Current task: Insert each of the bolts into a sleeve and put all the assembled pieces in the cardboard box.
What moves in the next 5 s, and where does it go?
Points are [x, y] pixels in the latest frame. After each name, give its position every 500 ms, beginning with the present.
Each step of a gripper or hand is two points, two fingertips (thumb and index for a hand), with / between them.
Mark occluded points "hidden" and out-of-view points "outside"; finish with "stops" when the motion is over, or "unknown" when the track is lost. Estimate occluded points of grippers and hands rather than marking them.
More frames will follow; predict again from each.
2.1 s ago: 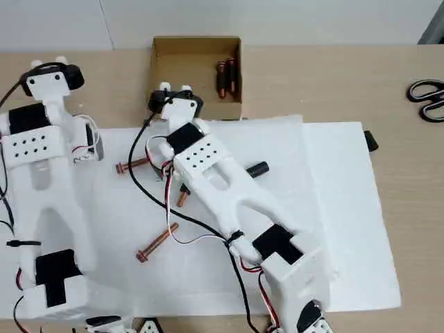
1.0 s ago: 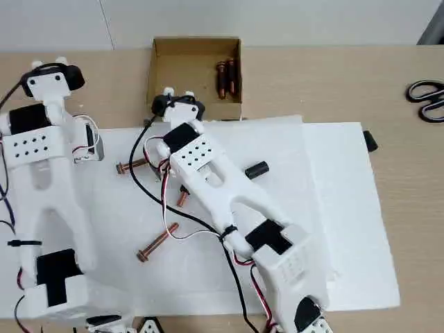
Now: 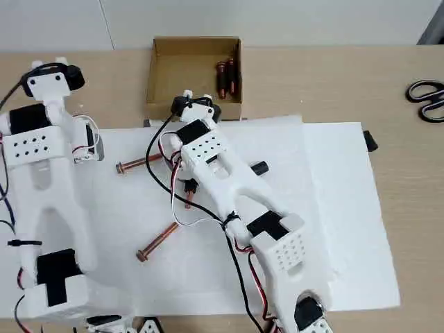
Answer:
copper bolt with black sleeve: [191, 185] [191, 174] [194, 162] [210, 152] [222, 145] [241, 162] [255, 164] [230, 123] [224, 111] [218, 98] [213, 88]
left gripper: [85, 139]/[96, 135] [88, 144]/[99, 140] [90, 148]/[101, 145] [90, 148]/[101, 145] [91, 148]/[102, 145] [95, 148]/[106, 144] [104, 148]/[115, 145] [105, 151]/[117, 148] [112, 163]/[123, 161] [118, 175]/[129, 173] [123, 182]/[134, 180]
right gripper: [185, 181]/[199, 183] [183, 170]/[198, 170] [185, 158]/[201, 158] [200, 147]/[218, 145] [211, 138]/[232, 136] [229, 148]/[250, 146] [243, 150]/[264, 149] [221, 119]/[237, 115] [216, 107]/[232, 104] [211, 96]/[226, 92] [207, 87]/[223, 82]

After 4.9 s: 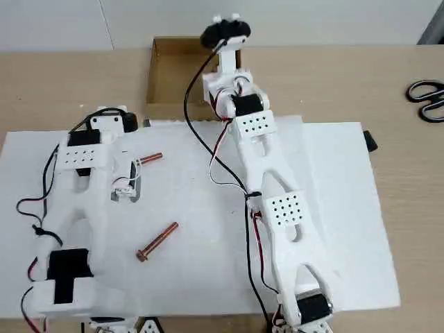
black sleeve: hidden hidden [257, 170] [257, 170] [257, 170] [257, 170] [257, 170] [257, 170] [250, 173] [243, 176] [234, 178]
left gripper: [123, 185]/[135, 183] [119, 171]/[130, 170] [115, 158]/[126, 156] [111, 157]/[123, 155] [108, 159]/[119, 157] [108, 168]/[119, 166] [106, 183]/[117, 182] [109, 194]/[120, 193] [110, 194]/[121, 193] [110, 194]/[121, 194] [99, 193]/[110, 193]
right gripper: [207, 87]/[222, 83] [210, 86]/[228, 82] [214, 85]/[234, 80] [217, 123]/[239, 121] [234, 161]/[257, 156] [239, 171]/[262, 166] [237, 172]/[262, 174] [245, 163]/[266, 176] [239, 167]/[259, 178] [232, 171]/[252, 181] [225, 173]/[242, 182]

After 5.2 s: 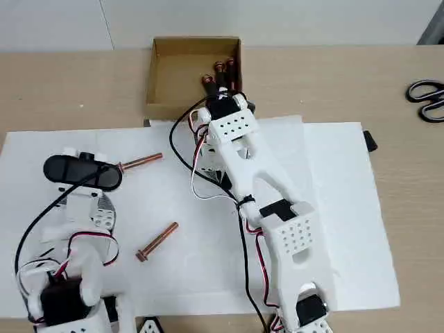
black sleeve: [230, 179] [227, 169] [223, 153] [267, 150] [289, 178] [301, 186] [312, 187] [323, 188] [330, 189] hidden hidden
left gripper: [93, 193]/[104, 192] [87, 192]/[98, 191] [83, 189]/[94, 188] [73, 144]/[89, 142] [92, 139]/[111, 133] [107, 150]/[126, 137] [119, 161]/[139, 143] [127, 171]/[147, 148] [130, 173]/[148, 151] [130, 172]/[147, 151] [130, 171]/[144, 152]
right gripper: [222, 174]/[237, 182] [219, 164]/[235, 172] [214, 148]/[231, 155] [258, 143]/[275, 151] [280, 171]/[297, 180] [292, 178]/[309, 188] [303, 179]/[320, 189] [314, 180]/[331, 190] [319, 178]/[337, 188] [316, 175]/[334, 185] [316, 175]/[334, 185]

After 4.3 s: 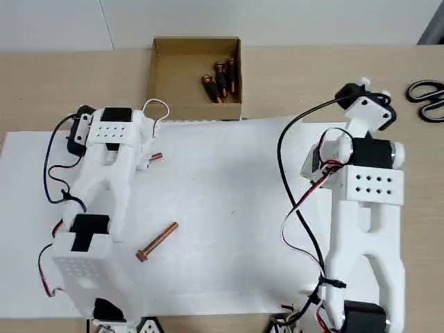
black sleeve: hidden hidden hidden hidden hidden hidden hidden [305, 187] [311, 206] [296, 188] [232, 200]
copper bolt: [139, 163] [138, 163] [138, 162] [138, 162] [137, 165] [126, 162] [130, 117] [142, 85] [140, 136] [102, 178] [106, 183]
left gripper: [130, 173]/[148, 151] [130, 172]/[145, 151] [130, 171]/[142, 152] [130, 170]/[138, 153] [132, 169]/[135, 160] [123, 165]/[126, 157] [126, 119]/[131, 112] [139, 89]/[147, 81] [134, 133]/[147, 126] [93, 177]/[108, 167] [97, 182]/[111, 172]
right gripper: [316, 175]/[334, 185] [316, 175]/[334, 185] [316, 175]/[334, 185] [316, 175]/[334, 185] [316, 175]/[334, 185] [316, 175]/[334, 185] [300, 173]/[318, 180] [293, 193]/[314, 194] [302, 212]/[321, 213] [287, 195]/[305, 194] [225, 205]/[242, 199]

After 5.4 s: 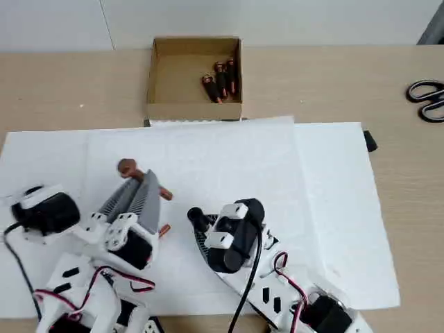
copper bolt: [144, 180] [171, 189] [175, 192] [177, 194] [180, 196] [182, 200] [188, 206] [195, 215] [198, 221] [199, 221] [203, 217]
left gripper: [136, 177]/[151, 170] [163, 182]/[178, 178] [167, 186]/[181, 182] [169, 188]/[184, 184] [171, 190]/[185, 185] [174, 193]/[188, 189] [178, 196]/[197, 196] [181, 197]/[208, 202] [180, 199]/[209, 206] [171, 195]/[206, 203] [155, 191]/[179, 194]

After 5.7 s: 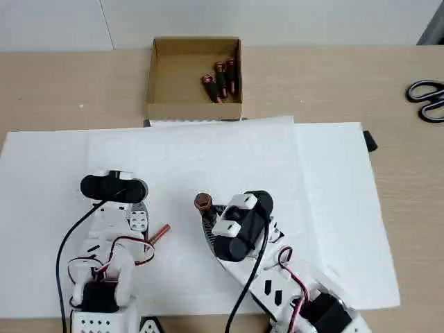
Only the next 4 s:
black sleeve: [208, 214] [214, 209] [225, 197] [227, 172] [224, 138] [222, 104] [223, 77] [226, 76] [223, 78]
copper bolt: [208, 213] [214, 208] [225, 196] [227, 172] [224, 138] [222, 104] [223, 77] [226, 76] [223, 78]
right gripper: [203, 219]/[219, 207] [209, 214]/[225, 204] [218, 203]/[235, 193] [220, 179]/[236, 170] [218, 144]/[234, 136] [215, 110]/[231, 103] [216, 83]/[231, 77] [219, 80]/[234, 75] [216, 83]/[231, 77]
human hand: outside outside outside outside outside [375, 144]/[365, 128] [376, 146]/[368, 135] [338, 146]/[326, 139] [248, 180]/[237, 177]

